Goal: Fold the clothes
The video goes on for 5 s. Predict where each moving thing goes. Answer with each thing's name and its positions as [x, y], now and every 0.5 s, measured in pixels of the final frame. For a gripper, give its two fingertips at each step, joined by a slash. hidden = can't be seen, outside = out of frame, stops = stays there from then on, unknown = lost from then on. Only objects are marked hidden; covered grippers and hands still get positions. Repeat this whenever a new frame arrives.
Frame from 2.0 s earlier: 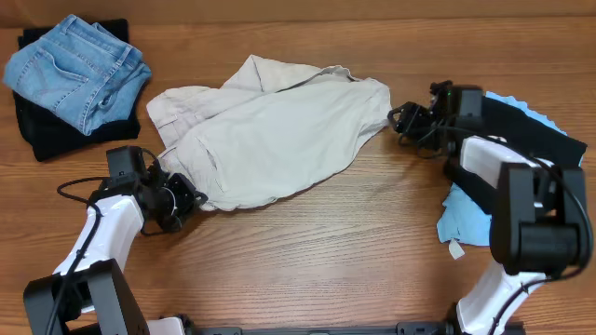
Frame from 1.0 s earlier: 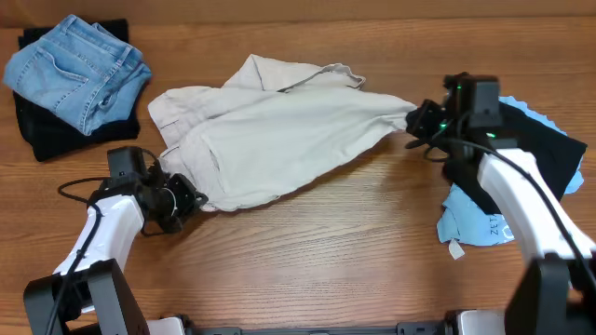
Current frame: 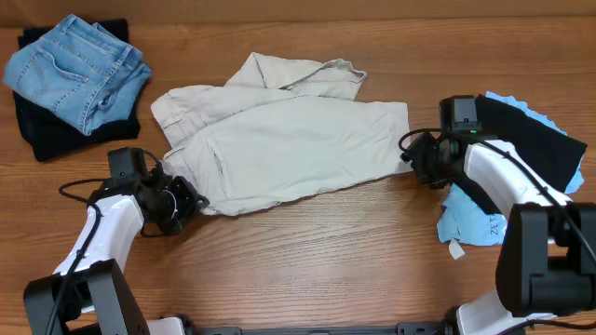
beige shorts: [274, 138] [274, 139] [274, 139] [274, 139] [274, 139] [274, 139] [274, 139] [273, 142] [279, 154] [285, 157] [290, 157]
robot's left gripper: [204, 205]/[206, 203] [195, 221]/[217, 196] [193, 228]/[215, 201] [192, 228]/[215, 201] [192, 231]/[216, 203] [187, 230]/[210, 204] [196, 230]/[217, 206] [209, 218]/[210, 217] [205, 244]/[206, 243] [212, 276]/[213, 275] [185, 238]/[186, 237]
robot's right gripper: [404, 158]/[418, 173] [400, 156]/[416, 175] [402, 158]/[416, 175] [408, 161]/[421, 175] [406, 165]/[407, 165] [406, 165]/[407, 165] [406, 165]/[406, 165] [407, 167]/[407, 167] [440, 174]/[440, 174] [469, 173]/[469, 173] [449, 122]/[449, 122]

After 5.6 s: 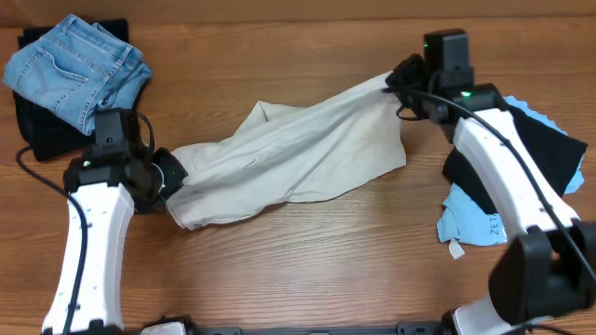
beige shorts: [297, 156] [288, 156] [282, 156] [280, 154] [277, 152] [277, 152] [277, 152] [276, 152] stops
robot's left gripper: [175, 184]/[177, 183] [147, 175]/[181, 146] [153, 153]/[170, 140] [210, 149]/[210, 149] [172, 161]/[172, 161] [200, 138]/[200, 138] [230, 170]/[231, 169] [189, 184]/[190, 184] [156, 160]/[156, 160] [131, 174]/[171, 149] [148, 189]/[185, 166]
robot's right gripper: [396, 79]/[396, 79] [361, 70]/[386, 96] [351, 81]/[361, 87] [332, 109]/[333, 110] [343, 126]/[343, 126] [306, 88]/[306, 88] [254, 143]/[254, 143] [307, 129]/[308, 129] [355, 117]/[355, 117] [369, 107]/[409, 120] [369, 118]/[409, 124]

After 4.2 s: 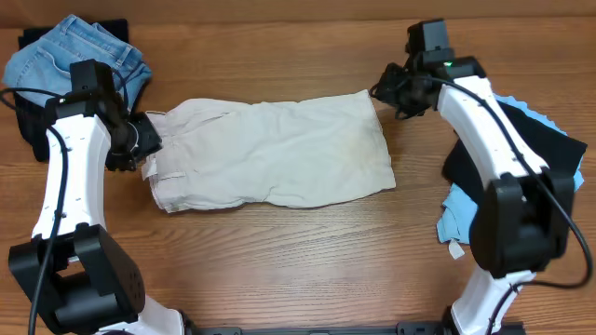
beige shorts: [272, 153] [272, 153] [272, 153] [272, 153] [272, 153] [272, 153] [284, 150] [304, 146] [324, 142] [324, 139] [312, 137]
robot's left gripper: [141, 158]/[157, 148] [139, 185]/[177, 162] [154, 191]/[189, 168] [156, 188]/[191, 165] [144, 169]/[182, 143] [147, 172]/[184, 146] stops
robot's right gripper: [377, 91]/[392, 99] [367, 121]/[406, 130] [367, 118]/[406, 124] [363, 117]/[401, 123] [380, 110]/[417, 118] [367, 129]/[401, 136] [352, 131]/[379, 142] [353, 148]/[354, 149] [403, 143]/[404, 143] [407, 128]/[408, 128] [362, 114]/[363, 114]

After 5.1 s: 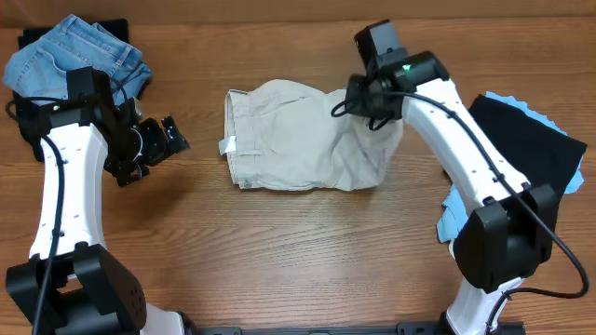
beige shorts: [309, 137] [285, 134] [268, 134] [258, 135] stops
robot's right gripper: [362, 104]/[362, 104] [294, 107]/[297, 107] [276, 98]/[278, 98] [231, 124]/[241, 125] [246, 110]/[279, 114] [222, 138]/[252, 146] [234, 124]/[234, 124] [236, 133]/[267, 118] [246, 136]/[269, 102] [249, 135]/[269, 108] [260, 120]/[260, 120]

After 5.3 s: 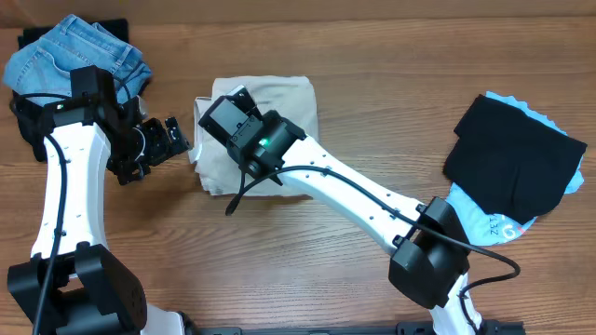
beige shorts: [258, 137] [253, 151] [253, 151] [255, 153] [256, 156] [264, 150] [273, 144] stops
robot's right gripper: [266, 132]/[266, 132] [222, 164]/[264, 146] [241, 156]/[241, 156] [241, 119]/[241, 120] [225, 210]/[227, 211] [254, 149]/[260, 154] [273, 125]/[281, 135] [259, 97]/[267, 105] [234, 136]/[240, 141] [262, 100]/[270, 108] [221, 108]/[230, 116]

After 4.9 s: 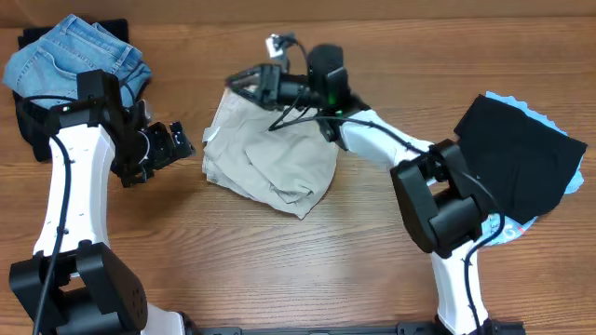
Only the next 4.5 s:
beige shorts: [273, 144] [272, 146] [272, 146] [271, 147] [271, 147] [271, 147] [272, 147] [288, 155] [304, 161] [319, 165]
robot's left gripper: [155, 173]/[195, 152] [155, 174]/[195, 153] [153, 173]/[193, 152] [154, 174]/[193, 153] [154, 177]/[194, 155] [154, 165]/[193, 145] [208, 132]/[238, 118] [234, 140]/[259, 132] [261, 155]/[287, 150] [279, 161]/[304, 160]
robot's right gripper: [229, 81]/[235, 87] [211, 162]/[221, 165] [248, 58]/[257, 64] [240, 77]/[244, 83] [279, 149]/[289, 155] [302, 125]/[325, 139] [348, 142]/[378, 163] [348, 141]/[379, 160] [344, 156]/[371, 174] [344, 156]/[369, 172]

